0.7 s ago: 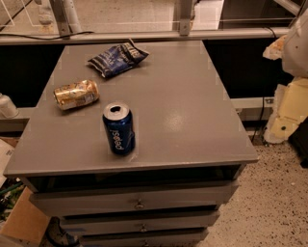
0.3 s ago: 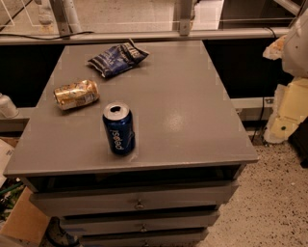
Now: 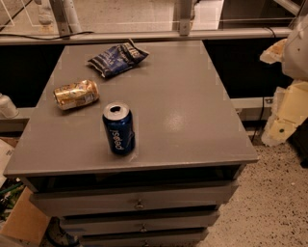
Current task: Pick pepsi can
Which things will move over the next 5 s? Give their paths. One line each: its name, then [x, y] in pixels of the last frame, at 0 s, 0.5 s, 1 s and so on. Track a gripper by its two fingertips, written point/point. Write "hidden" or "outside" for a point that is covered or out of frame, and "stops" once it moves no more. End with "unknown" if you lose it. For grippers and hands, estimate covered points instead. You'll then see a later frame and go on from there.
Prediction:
robot gripper: [261, 58]/[266, 141] [249, 73]/[250, 150] [228, 81]/[224, 154] [194, 82]/[185, 154] [181, 84]/[170, 155] [172, 88]/[160, 158] [150, 94]/[136, 166] [134, 98]/[119, 169] [122, 101]/[106, 170] [111, 109]/[98, 161] [106, 117]/[97, 149]

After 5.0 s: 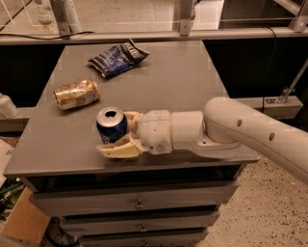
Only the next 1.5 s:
blue Pepsi can: [115, 132] [116, 126] [118, 119] [120, 103]
robot gripper: [106, 117]/[97, 149] [108, 113]/[101, 143] [109, 109]/[105, 137] [110, 93]/[105, 121]

